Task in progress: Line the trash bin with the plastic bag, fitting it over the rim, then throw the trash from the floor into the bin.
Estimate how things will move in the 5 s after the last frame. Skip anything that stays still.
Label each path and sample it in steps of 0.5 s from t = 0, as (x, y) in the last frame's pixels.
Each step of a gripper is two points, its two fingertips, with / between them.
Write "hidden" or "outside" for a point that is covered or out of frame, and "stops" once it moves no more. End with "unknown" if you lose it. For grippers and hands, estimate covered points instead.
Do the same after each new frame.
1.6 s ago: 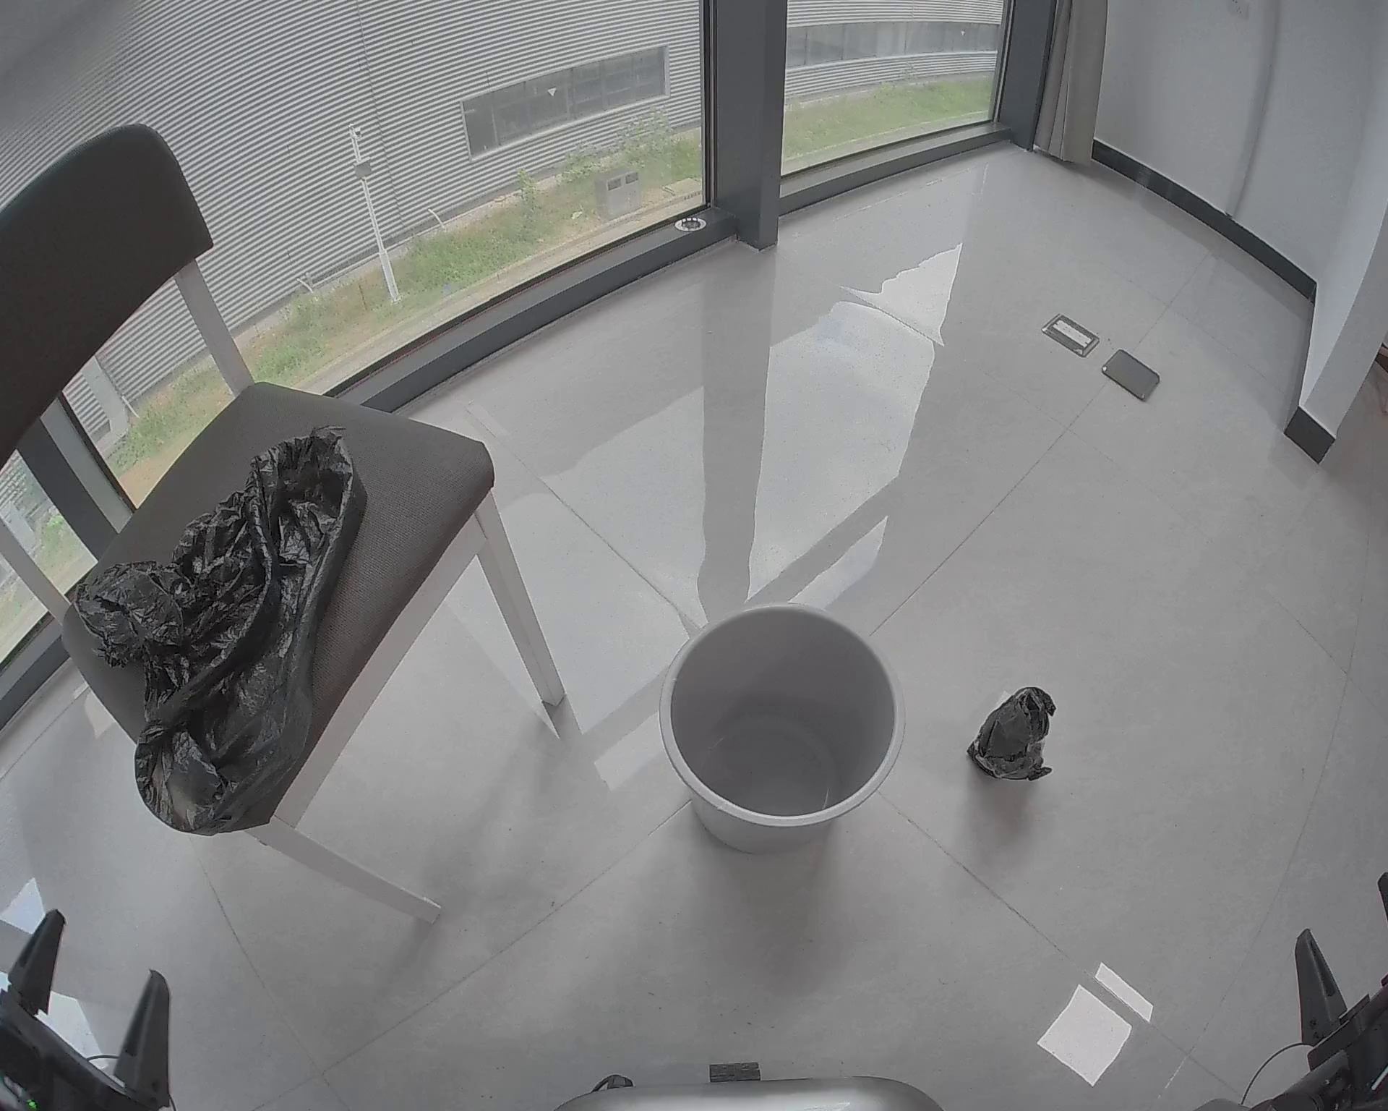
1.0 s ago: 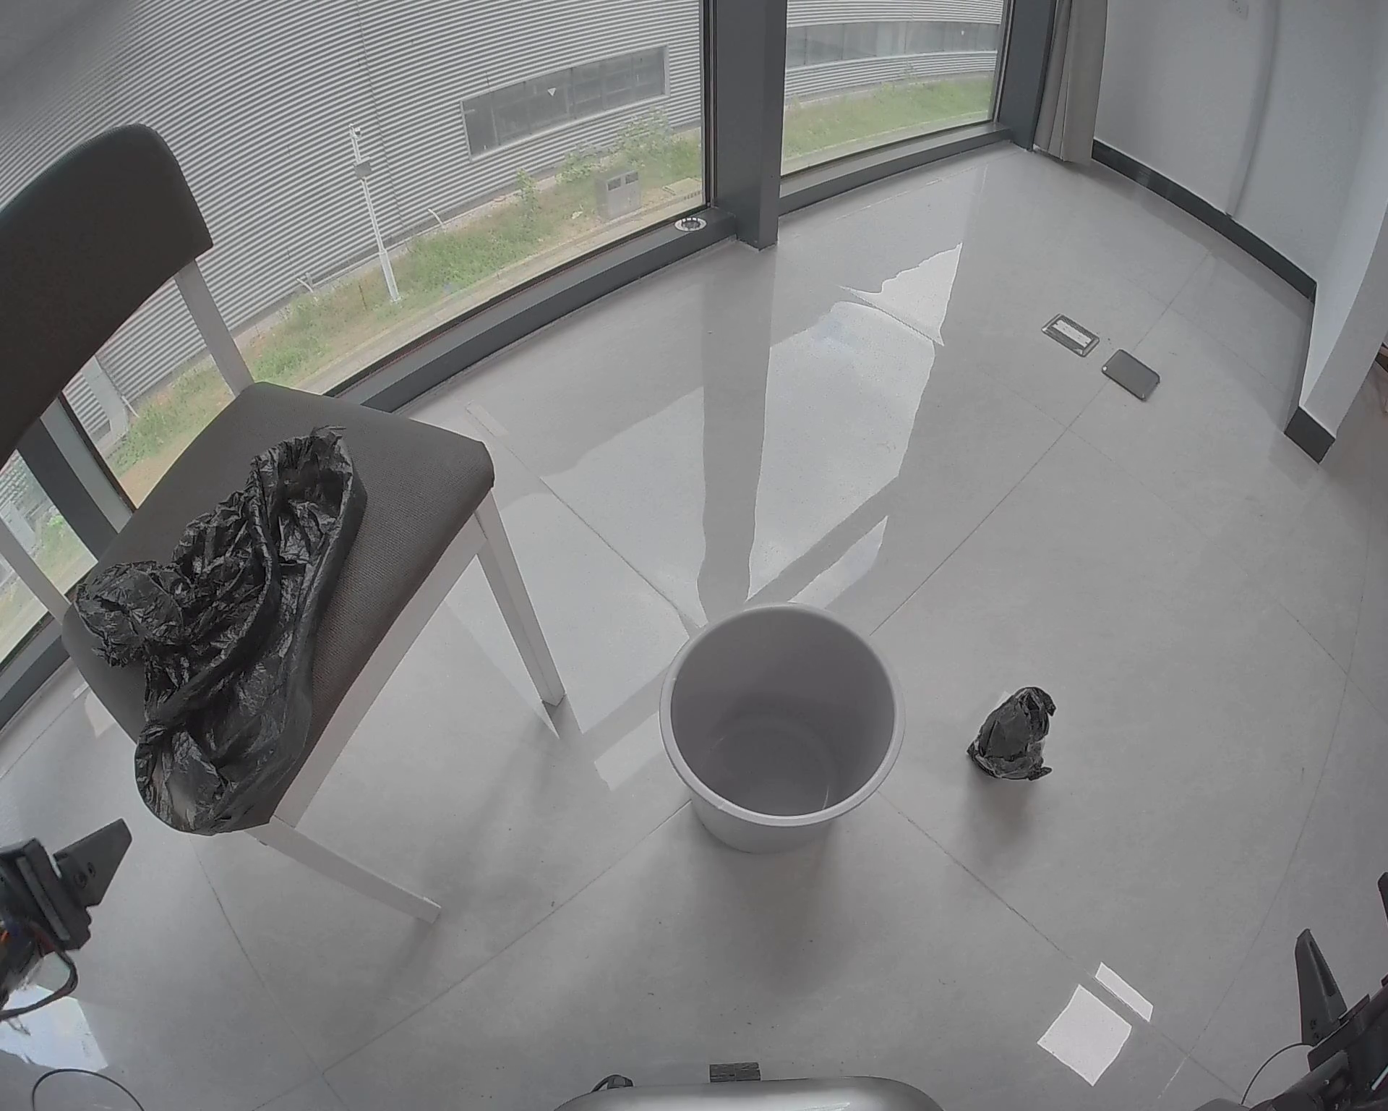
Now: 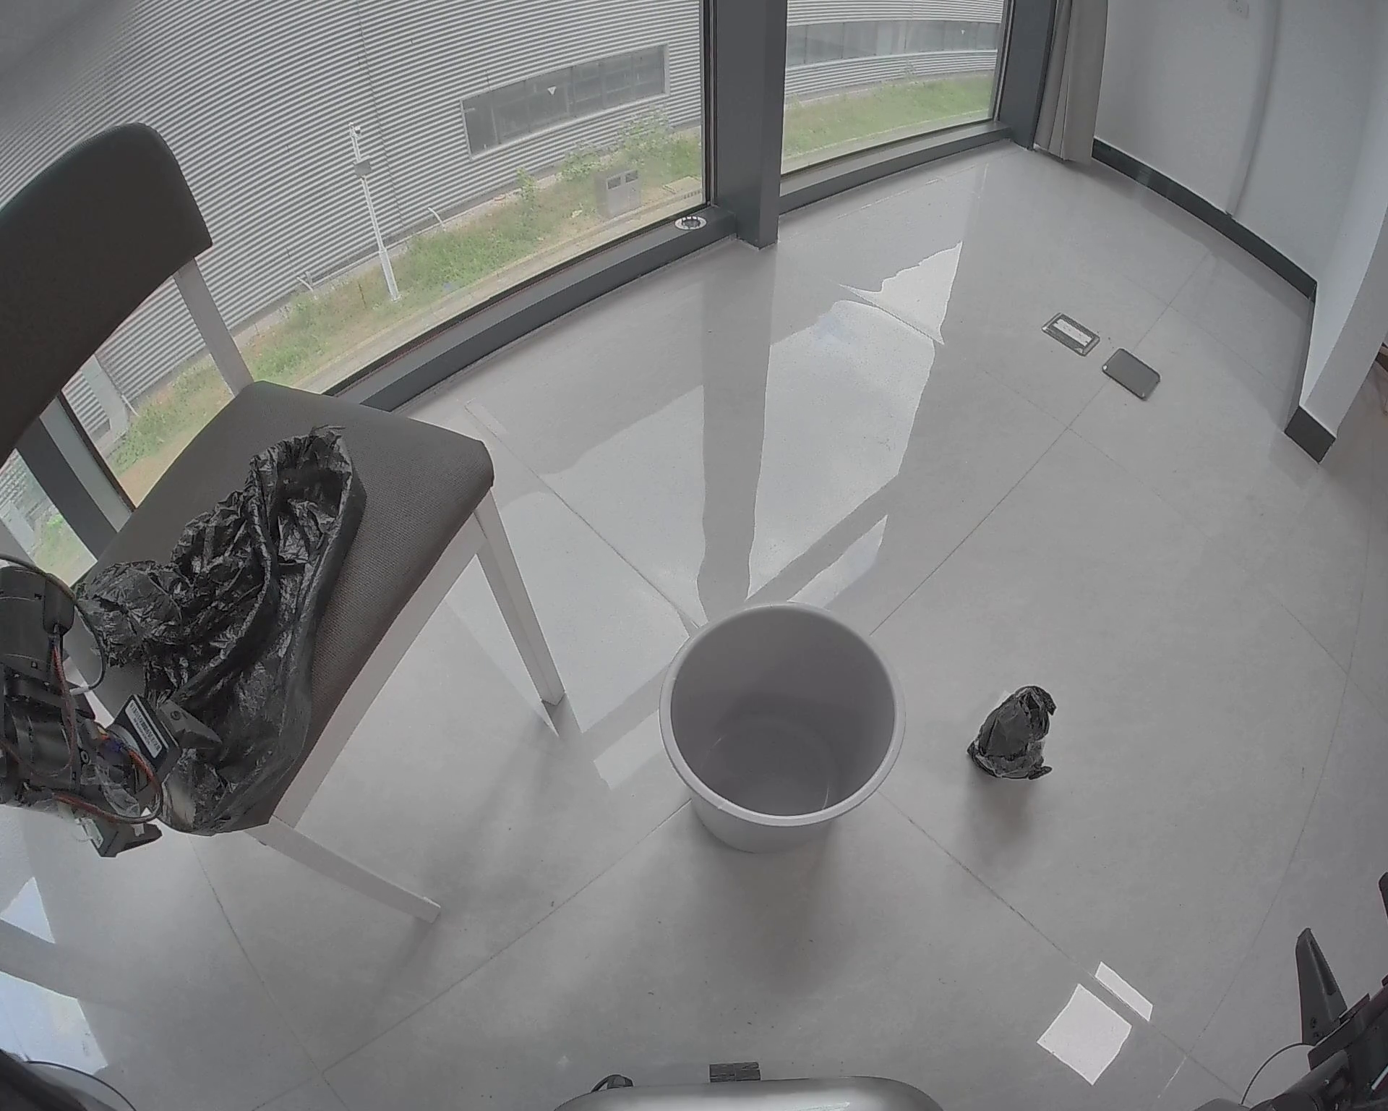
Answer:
black plastic bin liner: (230, 629) (229, 622) (228, 615) (228, 608) (407, 553) (505, 496) (564, 443) (541, 414) (519, 386) (628, 498) (771, 645)
robot's left gripper: (154, 832)/(215, 750) (186, 784)/(192, 776) (176, 771)/(180, 766) (163, 682)/(168, 681) (246, 420)/(252, 420) (441, 280)/(451, 277) (510, 235)/(522, 230) (485, 170)/(496, 161) (491, 135)/(502, 125) (497, 154)/(509, 144) (664, 539)/(675, 539)
robot's right gripper: (1311, 923)/(1384, 876) (1311, 923)/(1383, 876) (1309, 925)/(1383, 875) (1332, 895)/outside (1251, 811)/(1313, 769) (1110, 733)/(1184, 690) (931, 685)/(1023, 641) (801, 601)/(901, 572) (714, 586)/(817, 560) (785, 637)/(790, 636) (951, 714)/(955, 712)

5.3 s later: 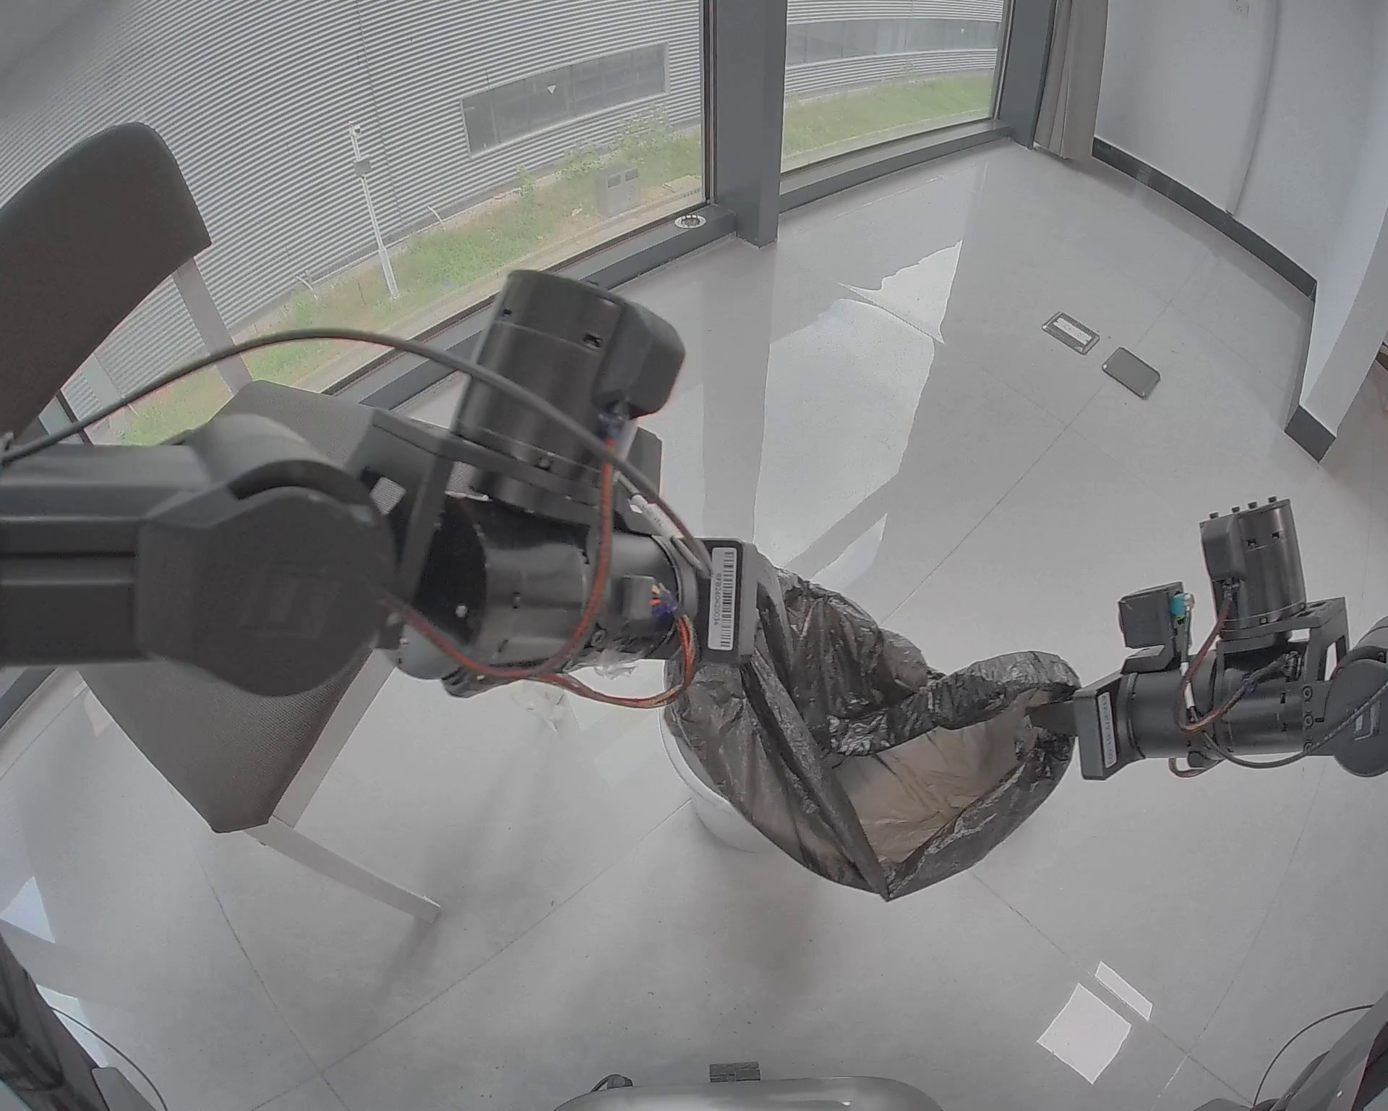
black plastic bin liner: (857, 733) (848, 719) (837, 708) (819, 728) (815, 729) (809, 732) (799, 730) (789, 732) stops
robot's left gripper: (706, 602)/(715, 602) (702, 594)/(710, 594) (676, 644)/(682, 644) (657, 640)/(663, 639) (667, 685)/(673, 684) (668, 682)/(674, 681) (650, 679)/(656, 677) (605, 655)/(633, 648) (558, 670)/(666, 639) (552, 592)/(672, 552) (539, 548)/(664, 503)
robot's right gripper: (1038, 705)/(1042, 703) (1064, 676)/(1068, 675) (1010, 653)/(1013, 652) (963, 655)/(967, 654) (970, 686)/(973, 685) (960, 684)/(992, 676) (955, 671)/(1028, 650) (928, 665)/(1002, 635) (886, 672)/(948, 607) (839, 737)/(877, 646) (833, 745)/(867, 656)

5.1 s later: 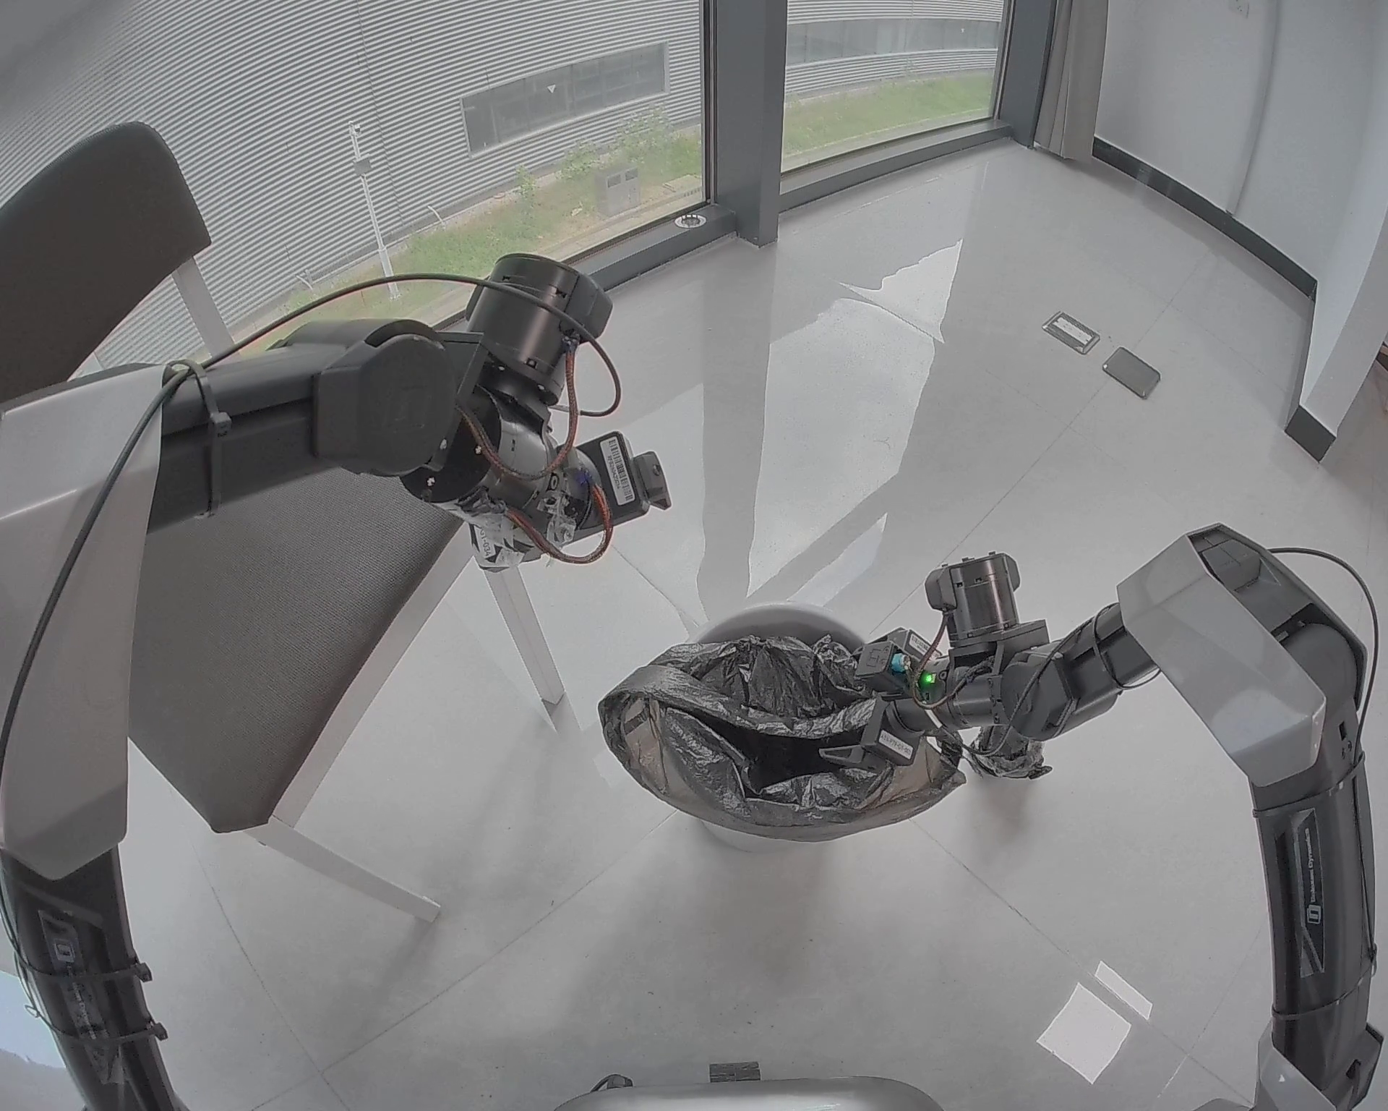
robot's left gripper: (536, 548)/(661, 503) (534, 541)/(660, 495) (534, 543)/(662, 498) (522, 544)/(654, 497) (517, 549)/(652, 503) (517, 554)/(651, 508) (514, 552)/(648, 507) (515, 552)/(650, 506) (510, 559)/(646, 515) (472, 580)/(614, 536) (460, 567)/(605, 519)
robot's right gripper: (834, 738)/(868, 650) (870, 673)/(879, 652) (868, 608)/(870, 604) (863, 567)/(865, 564) (846, 605)/(897, 533) (816, 680)/(857, 595) (775, 676)/(813, 587) (787, 646)/(795, 628) (800, 583)/(802, 579) (797, 624)/(799, 621) (818, 575)/(820, 571)

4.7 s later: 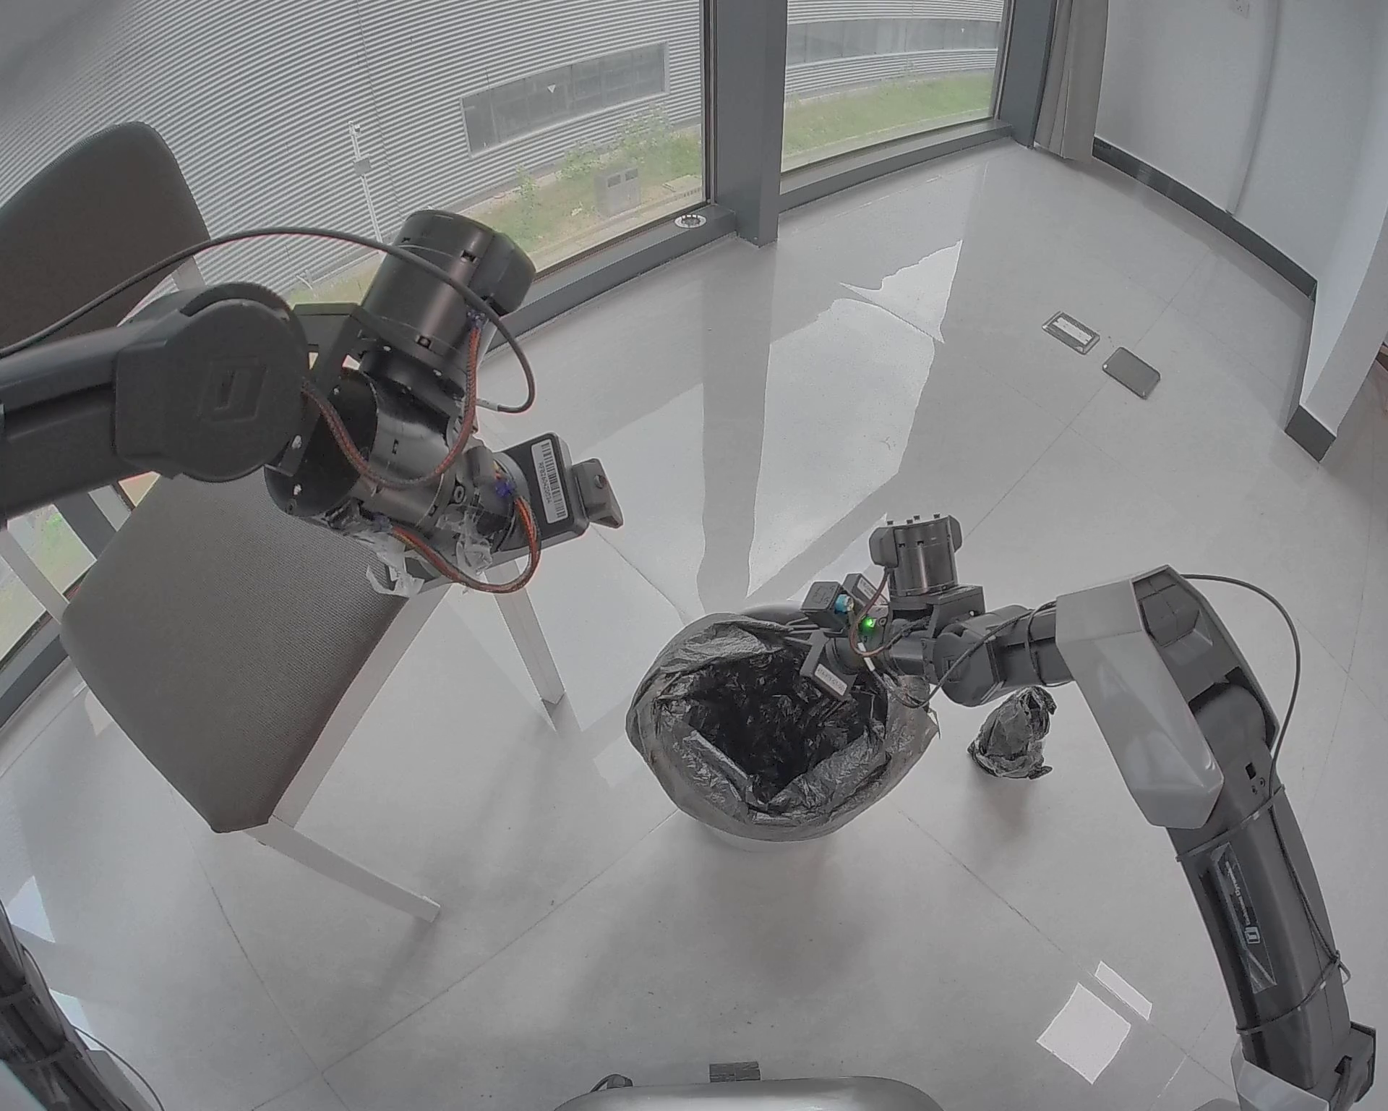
robot's left gripper: (464, 571)/(607, 525) (456, 562)/(602, 512) (449, 560)/(596, 509) (435, 560)/(583, 507) (424, 566)/(572, 519) (415, 597)/(561, 571) (390, 588)/(530, 568) (385, 610)/(520, 591) (374, 610)/(508, 591) (373, 587)/(508, 567) (375, 590)/(511, 570)
robot's right gripper: (799, 623)/(801, 620) (820, 560)/(822, 556) (837, 560)/(843, 549) (838, 560)/(882, 476) (874, 443)/(937, 365) (961, 667)/(1036, 617) (1054, 714)/(1125, 684) (1040, 713)/(1107, 683) (1016, 683)/(1080, 657) (1003, 705)/(1058, 683) (1024, 694)/(1027, 693)

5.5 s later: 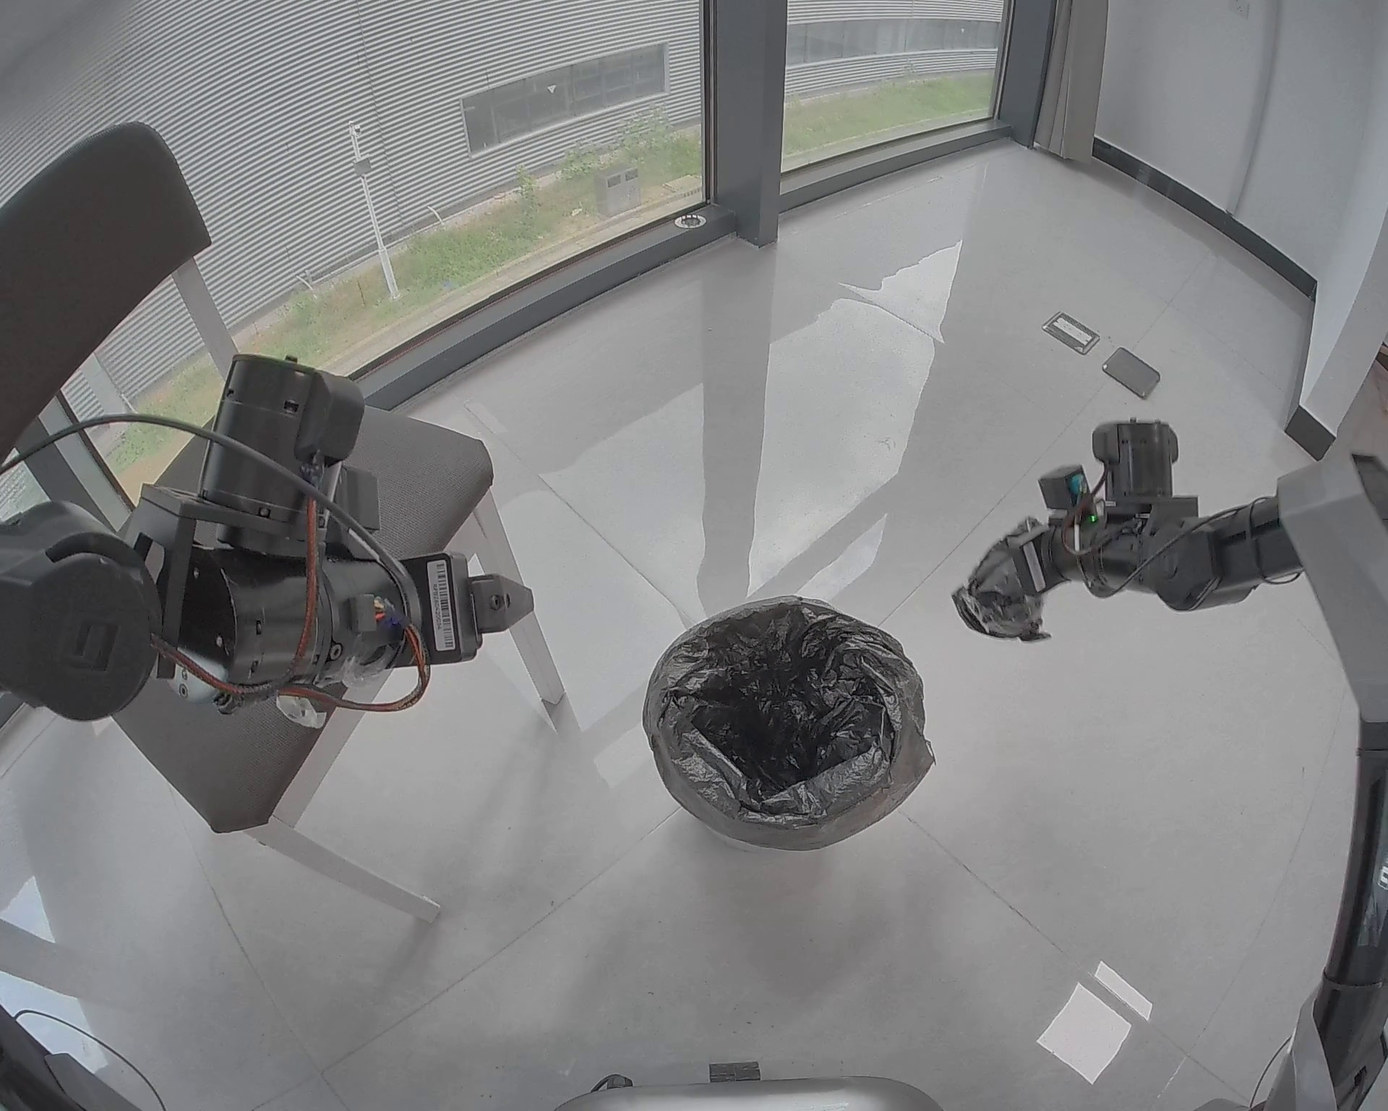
small crumpled black trash bundle: (1004, 584) (828, 609) (788, 696) (788, 706) (781, 730) (774, 743) stops
robot's left gripper: (384, 621)/(519, 610) (337, 662)/(465, 652) (317, 638)/(443, 623) (308, 624)/(432, 606) (286, 614)/(409, 592) (242, 586)/(360, 556) (100, 569)/(211, 547) outside outside outside outside
robot's right gripper: (1018, 535)/(1022, 534) (814, 548)/(818, 545) (796, 623)/(801, 620) (798, 648)/(802, 646) (774, 678)/(798, 664) (794, 567)/(877, 525) (1040, 399)/(1137, 370) (1387, 558)/outside outside (1366, 882)/outside (1299, 937)/(1380, 871)

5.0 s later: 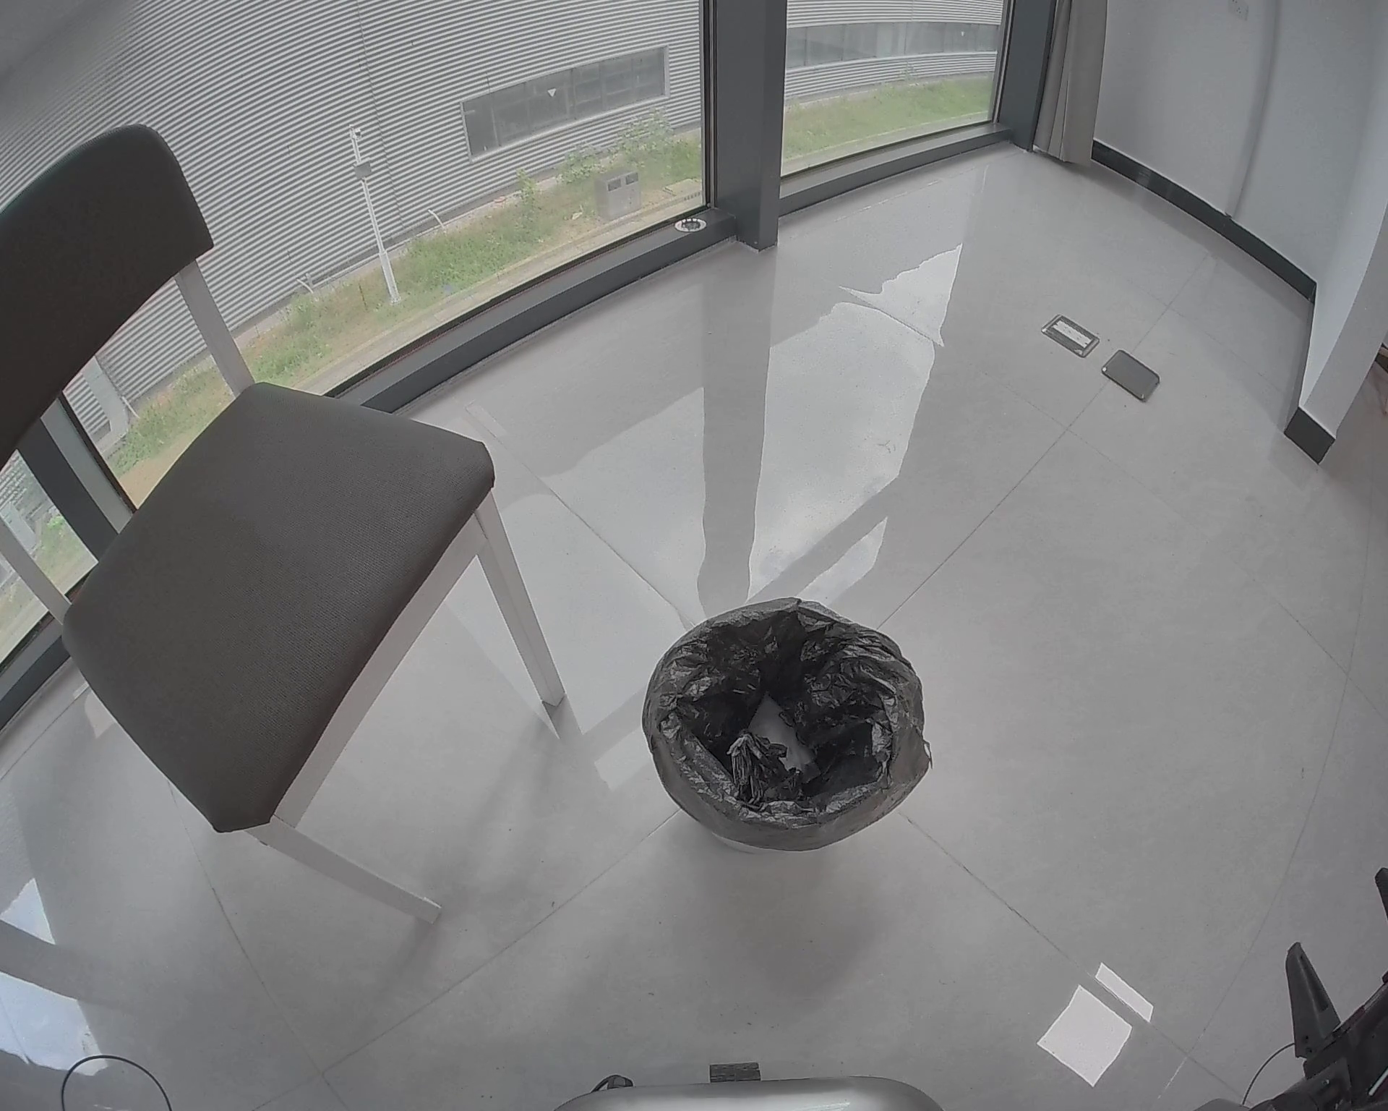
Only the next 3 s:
robot's left gripper: outside outside outside outside/(37, 957) (81, 944)/(182, 1003) stops

